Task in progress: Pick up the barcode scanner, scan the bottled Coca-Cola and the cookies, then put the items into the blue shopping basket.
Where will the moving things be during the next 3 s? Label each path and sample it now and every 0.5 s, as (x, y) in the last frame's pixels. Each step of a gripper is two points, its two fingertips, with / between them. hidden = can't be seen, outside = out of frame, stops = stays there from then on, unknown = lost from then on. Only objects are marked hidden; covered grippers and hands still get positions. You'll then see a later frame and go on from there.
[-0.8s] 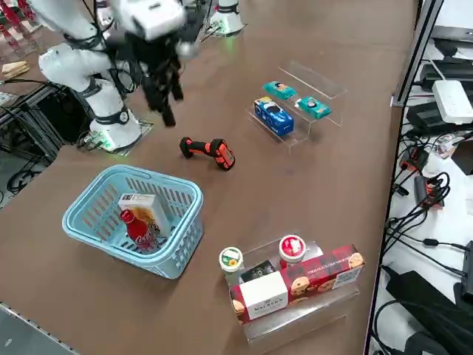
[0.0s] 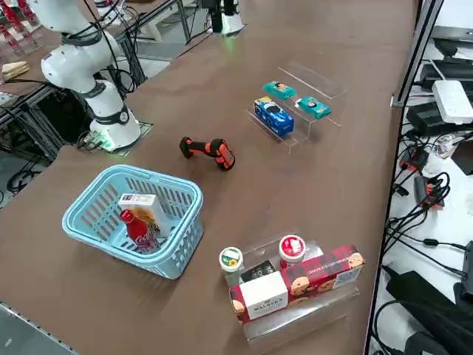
gripper: (218, 32)/(230, 16) (211, 30)/(227, 14) (205, 32)/(223, 16) (208, 26)/(226, 11) (219, 29)/(236, 14) (221, 45)/(239, 29) (225, 49)/(243, 33)

